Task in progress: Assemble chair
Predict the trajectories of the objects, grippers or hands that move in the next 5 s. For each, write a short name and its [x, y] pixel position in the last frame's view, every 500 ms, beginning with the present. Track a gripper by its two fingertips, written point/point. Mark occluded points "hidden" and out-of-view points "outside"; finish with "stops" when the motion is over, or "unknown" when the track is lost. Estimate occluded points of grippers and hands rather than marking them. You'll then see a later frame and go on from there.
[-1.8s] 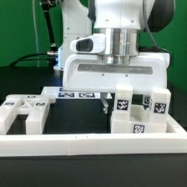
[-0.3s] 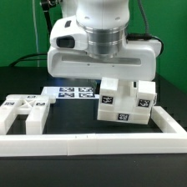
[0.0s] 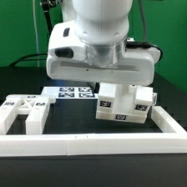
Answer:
white chair seat with legs: [124, 102] [116, 104] [110, 106] [111, 105] stops
gripper: [98, 92]/[100, 92] [91, 93]/[93, 93] [87, 95]/[89, 95] [74, 95]/[100, 98] [72, 95]/[101, 99] [62, 102]/[92, 105] [59, 96]/[89, 99] [56, 97]/[88, 99] [52, 90]/[86, 91] [33, 91]/[67, 90] [27, 94]/[61, 93]

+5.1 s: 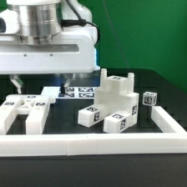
white chair backrest: [25, 112] [25, 112] [25, 112] [25, 112] [25, 112] [26, 112] [29, 108] [33, 90] [37, 81] [59, 63] [72, 59]
gripper: [26, 95]/[59, 94] [20, 102]/[51, 102] [20, 107]/[51, 107] [22, 116]/[54, 115] [23, 120]/[53, 120] [31, 120]/[45, 120] [35, 118]/[48, 118] [40, 92]/[54, 91] [41, 91]/[55, 90] [64, 67]/[79, 67] [72, 66]/[86, 66]

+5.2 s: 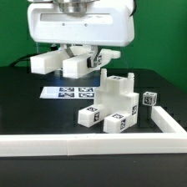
white chair backrest: [75, 60] [94, 56] [103, 55] [111, 56] [120, 58] [124, 61] [125, 63] [124, 63] stops
gripper: [77, 66]/[90, 67] [83, 66]/[94, 68] [98, 59]/[109, 61] [113, 60]/[125, 62] [118, 63]/[130, 65] [121, 66]/[134, 68] [123, 67]/[135, 69] [122, 68]/[135, 70] stops

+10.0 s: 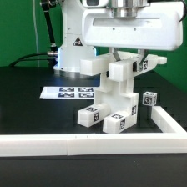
white chair seat with legs: [110, 105] [110, 105] [110, 105] [110, 105] [111, 105] [111, 105] [111, 105] [110, 104] [110, 103] [112, 99] [112, 99]
white chair backrest: [123, 65] [123, 65] [123, 65] [121, 65] [121, 65] [121, 66] [121, 69] [119, 76] [119, 82] [122, 83] [122, 83]
gripper: [122, 69]/[135, 71] [121, 69]/[134, 71] [121, 69]/[134, 70] [119, 69]/[132, 71] [118, 70]/[131, 71] [120, 70]/[133, 71] [120, 74]/[132, 76] [118, 80]/[131, 82] [114, 82]/[134, 85] [109, 82]/[137, 86] [111, 67]/[140, 70]

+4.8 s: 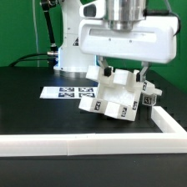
white chair seat with legs: [112, 99] [112, 99] [112, 99] [111, 101] [110, 103] stops
white chair backrest: [122, 83] [122, 83] [122, 83] [121, 83] [119, 82] stops
gripper: [110, 76]/[138, 80] [112, 58]/[140, 60] [108, 63]/[135, 65] [104, 70]/[130, 74] [100, 76]/[126, 79] [99, 78]/[127, 81] [101, 71]/[130, 72] [115, 54]/[142, 54] [118, 55]/[145, 55] [135, 59]/[161, 60] [138, 60]/[162, 61]

